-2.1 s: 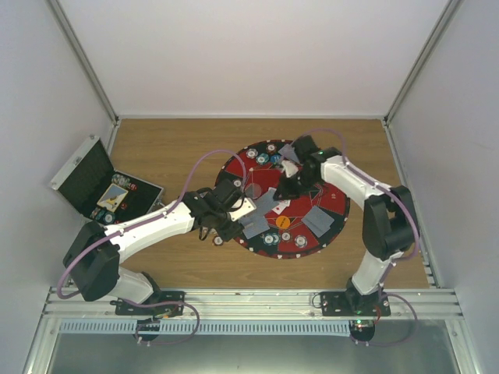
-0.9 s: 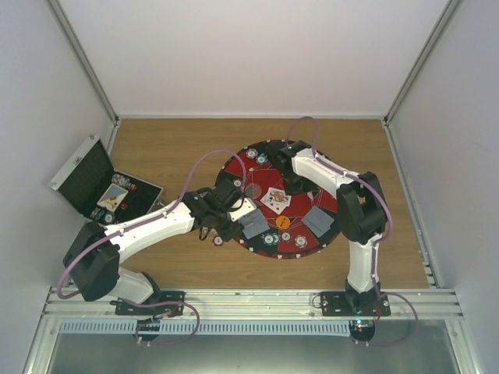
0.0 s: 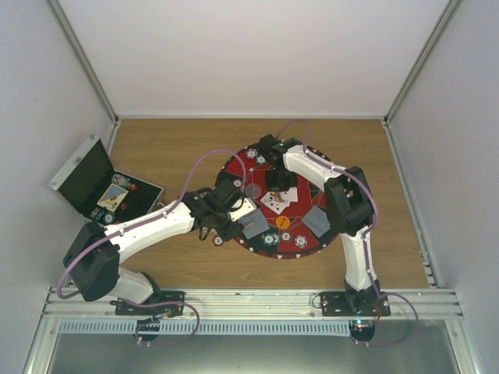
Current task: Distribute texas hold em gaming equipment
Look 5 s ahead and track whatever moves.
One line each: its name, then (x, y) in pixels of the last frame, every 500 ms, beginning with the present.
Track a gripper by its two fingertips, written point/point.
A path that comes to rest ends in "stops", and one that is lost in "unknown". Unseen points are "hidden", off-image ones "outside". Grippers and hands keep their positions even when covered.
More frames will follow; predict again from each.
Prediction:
blue-backed card deck: (245, 217) (245, 217) (245, 217) (245, 217) (243, 216) (231, 208) (222, 202) (216, 199) stops
blue-backed playing card: (245, 217) (245, 217) (245, 217) (245, 217) (243, 216) (231, 208) (222, 202) (216, 199) stops
robot's left gripper: (231, 220)/(240, 232) (231, 220)/(240, 232) (231, 219)/(240, 232) (231, 220)/(240, 232) (231, 219)/(240, 232) (216, 208)/(227, 218) (204, 203)/(216, 211) stops
robot's right gripper: (280, 191)/(280, 191) (270, 190)/(275, 190) (254, 189)/(268, 188) (245, 206)/(256, 205) (245, 212)/(254, 211) (252, 204)/(265, 200) (245, 204)/(263, 196) (246, 205)/(266, 199) (244, 208)/(264, 204) (246, 207)/(263, 204) (248, 205)/(264, 201)

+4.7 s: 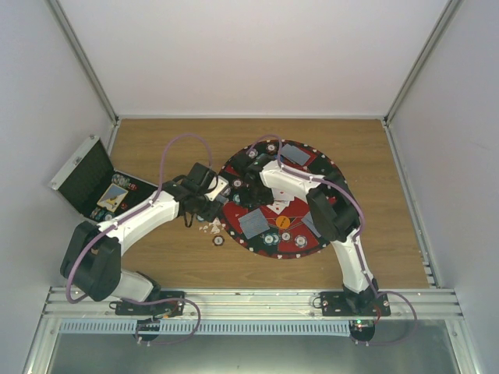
blue-backed card deck: (218, 199) (218, 197) (217, 197) (216, 195) (215, 195) (233, 206) (246, 212) (252, 215) stops
blue-backed playing card: (218, 199) (218, 197) (217, 197) (216, 195) (215, 195) (233, 206) (246, 212) (252, 215) stops
robot's left gripper: (208, 203)/(219, 211) (207, 202)/(219, 210) (207, 202)/(219, 210) (204, 199)/(217, 207) (204, 199)/(216, 207) (220, 206)/(231, 216) (240, 214)/(249, 227) stops
robot's right gripper: (246, 207)/(262, 204) (251, 200)/(268, 196) (291, 173)/(308, 173) (287, 169)/(302, 167) (286, 170)/(300, 167) (280, 157)/(301, 154) (263, 200)/(280, 198) (254, 209)/(268, 208) (253, 216)/(263, 214) (255, 216)/(264, 214) (258, 215)/(263, 214)

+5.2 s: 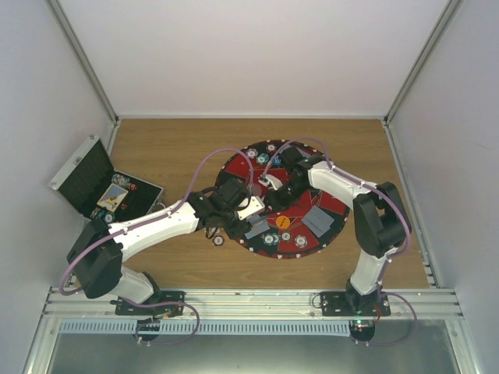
blue-backed card deck: (252, 215) (249, 216) (244, 215) (240, 212) stops
blue-backed playing card: (253, 216) (270, 206) (283, 185) (285, 181) (285, 183) (285, 183) hidden hidden hidden (285, 183) (285, 183)
blue-backed playing card: hidden (249, 216) (244, 215) (240, 212) (241, 212) (242, 212) (242, 211) (243, 211) (244, 211) (246, 211) (259, 202)
robot's left gripper: (241, 217)/(249, 229) (241, 216)/(249, 228) (231, 212)/(241, 223) stops
robot's right gripper: (261, 215)/(262, 214) (279, 205)/(279, 205) (290, 181)/(290, 181) (292, 180)/(293, 180) (294, 183)/(305, 184) (258, 193)/(269, 193) (245, 211)/(256, 210) (246, 211)/(254, 210) (252, 207)/(258, 207) (253, 206)/(253, 206) (270, 196)/(270, 196)

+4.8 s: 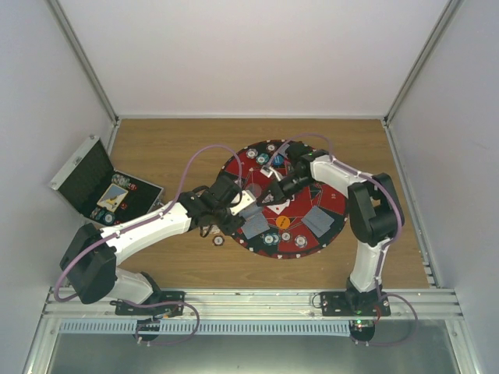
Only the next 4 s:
blue-backed card deck: (242, 211) (239, 209) (229, 200) (220, 192) (218, 194) (208, 205) (197, 227) (195, 237) (195, 238)
blue-backed playing card: (250, 210) (276, 187) (287, 182) (290, 184) stops
robot's left gripper: (233, 211)/(242, 223) (231, 212)/(241, 223) (216, 199)/(228, 208) (209, 196)/(222, 203) (208, 198)/(221, 205) (199, 209)/(214, 211) (186, 238)/(201, 236) (181, 240)/(206, 236) (173, 193)/(199, 185)
robot's right gripper: (258, 204)/(258, 204) (292, 181)/(292, 181) (301, 177)/(301, 177) (301, 184)/(301, 184) (300, 187)/(302, 189) (300, 185)/(316, 192) (309, 172)/(329, 177) (312, 172)/(333, 178) (327, 157)/(353, 162)

